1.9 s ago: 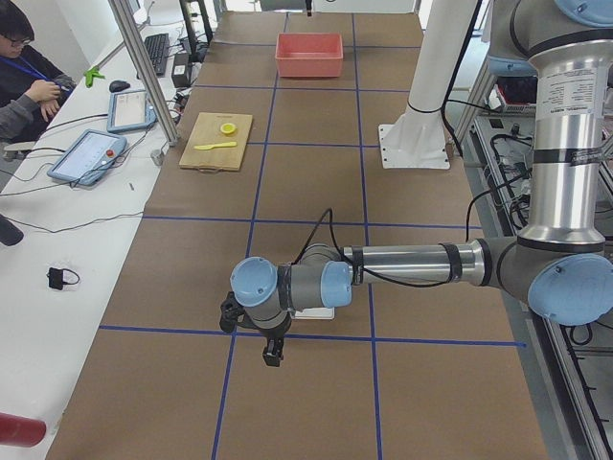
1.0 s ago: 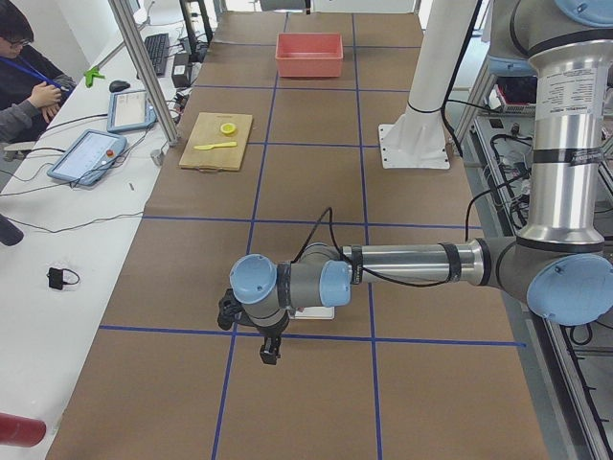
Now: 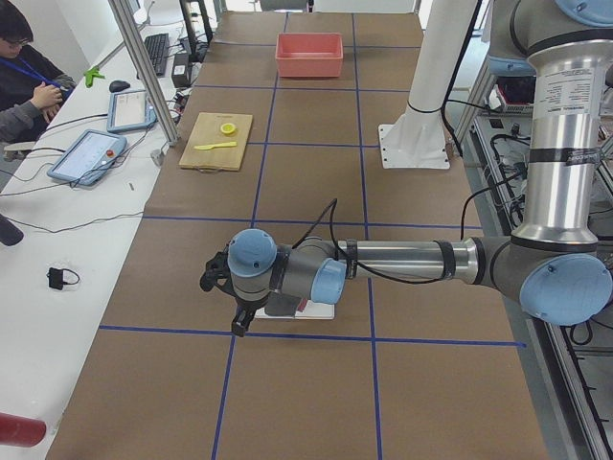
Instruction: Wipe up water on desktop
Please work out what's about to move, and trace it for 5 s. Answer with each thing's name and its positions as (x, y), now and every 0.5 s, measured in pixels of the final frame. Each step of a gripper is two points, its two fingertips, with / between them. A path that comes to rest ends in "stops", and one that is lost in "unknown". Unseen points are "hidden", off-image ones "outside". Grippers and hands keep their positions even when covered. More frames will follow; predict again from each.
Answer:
grey and pink cloth: (284, 297) (284, 297) (284, 297) (284, 297) (284, 297) (284, 297) (284, 296) (284, 294) (283, 290) (275, 276) (260, 251)
robot's left gripper: (246, 329)/(262, 296) (236, 314)/(253, 283) (250, 298)/(260, 268) (265, 297)/(273, 271) (276, 300)/(283, 275) (279, 298)/(284, 280) (280, 292)/(282, 284) (280, 287)/(280, 287) (282, 276)/(282, 275) (276, 267)/(276, 266) (257, 246)/(257, 245)

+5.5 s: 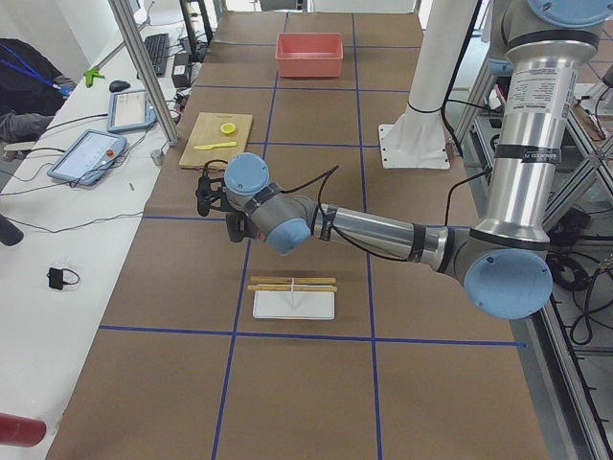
grey and pink cloth: (244, 226) (246, 191) (255, 158) (267, 130) (271, 109) (274, 99) (278, 89) (281, 83) (283, 83) stops
robot's left gripper: (238, 209)/(238, 208) (240, 173)/(239, 172) (254, 142)/(253, 142) (265, 118)/(264, 118) (266, 98)/(265, 97) (266, 83)/(265, 82) (272, 74)/(271, 74) (278, 72)/(277, 71) (282, 73)/(281, 73) (284, 72)/(284, 71) (286, 71)/(286, 71)
robot's right gripper: (298, 14)/(296, 5) (289, 13)/(287, 4) (281, 27)/(279, 20) (280, 43)/(276, 37) (284, 60)/(277, 54) (292, 78)/(284, 70) (302, 91)/(292, 81) (301, 92)/(292, 82) (298, 91)/(290, 82) (295, 90)/(289, 83) (293, 88)/(290, 85)

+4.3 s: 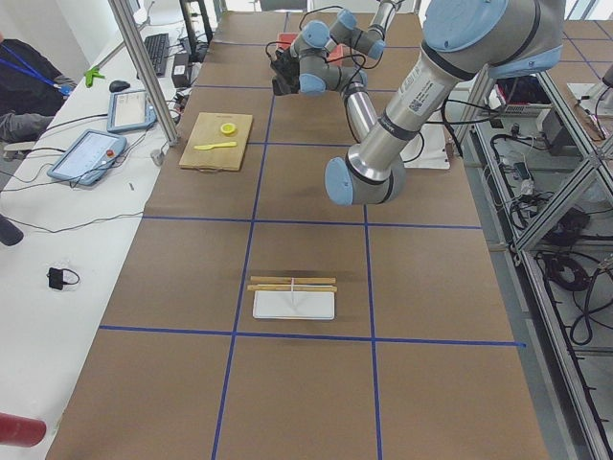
robot's left gripper: (283, 73)/(282, 72) (286, 71)/(286, 71) (286, 72)/(286, 71) (289, 83)/(287, 80) (292, 103)/(284, 86) (287, 122)/(281, 101) (270, 135)/(275, 117) (244, 160)/(258, 148) (220, 228)/(241, 211) (225, 319)/(248, 290) (240, 342)/(260, 310)
robot's right gripper: (297, 90)/(289, 82) (294, 89)/(289, 83) (292, 86)/(291, 86) (292, 86)/(292, 86) (291, 85)/(291, 85) (289, 84)/(289, 83) (289, 83)/(289, 83) (288, 82)/(288, 82) (287, 82)/(287, 82) (290, 79)/(289, 79) (296, 76)/(296, 76)

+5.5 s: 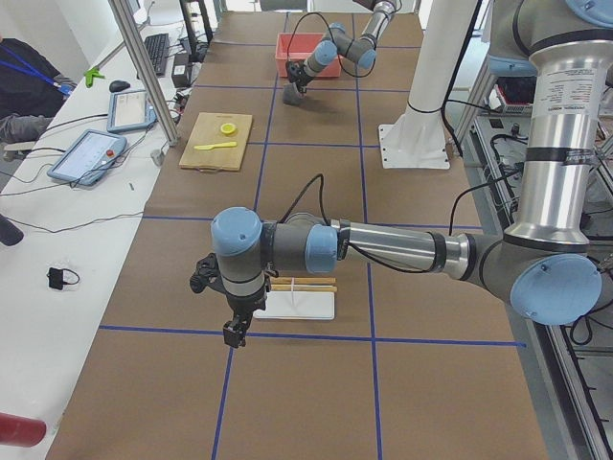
grey and pink cloth: (292, 95) (291, 112) (297, 102) (304, 89) (307, 96) (307, 112) (306, 118) (298, 87) (291, 56) (290, 33) (299, 33)
robot's left gripper: (241, 343)/(260, 310) (239, 341)/(258, 308) (239, 340)/(258, 308) (243, 336)/(261, 303) (243, 335)/(261, 302) (244, 336)/(261, 303) (244, 337)/(262, 304) (246, 339)/(263, 305) (253, 336)/(266, 302) stops
robot's right gripper: (294, 89)/(294, 89) (294, 108)/(294, 107) (305, 117)/(305, 117) (309, 90)/(309, 89) (314, 76)/(314, 76) (313, 102)/(313, 101) (313, 124)/(313, 124) (311, 95)/(311, 95) (296, 55)/(296, 55) (295, 30)/(295, 29) (308, 24)/(307, 23)

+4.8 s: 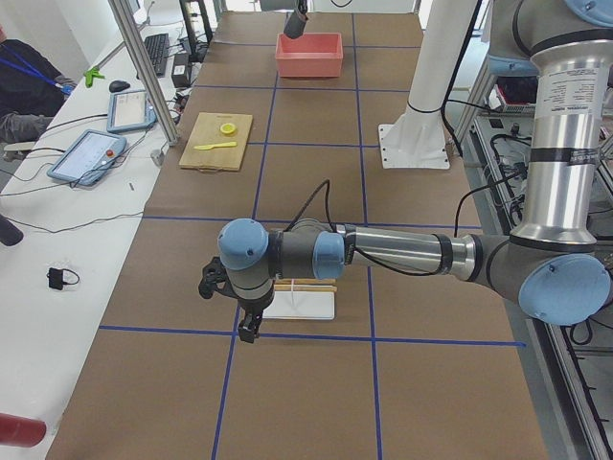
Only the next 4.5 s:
grey and pink cloth: (295, 25) (305, 46) (310, 54) stops
robot's left gripper: (255, 335)/(268, 300) (257, 337)/(269, 302) (258, 337)/(270, 303) (258, 338)/(271, 303) (259, 338)/(271, 303) (262, 338)/(274, 303) (264, 340)/(276, 305) stops
robot's right gripper: (302, 24)/(302, 24) (315, 23)/(314, 18) (318, 19)/(317, 8) (321, 9)/(321, 0) (324, 6)/outside stops

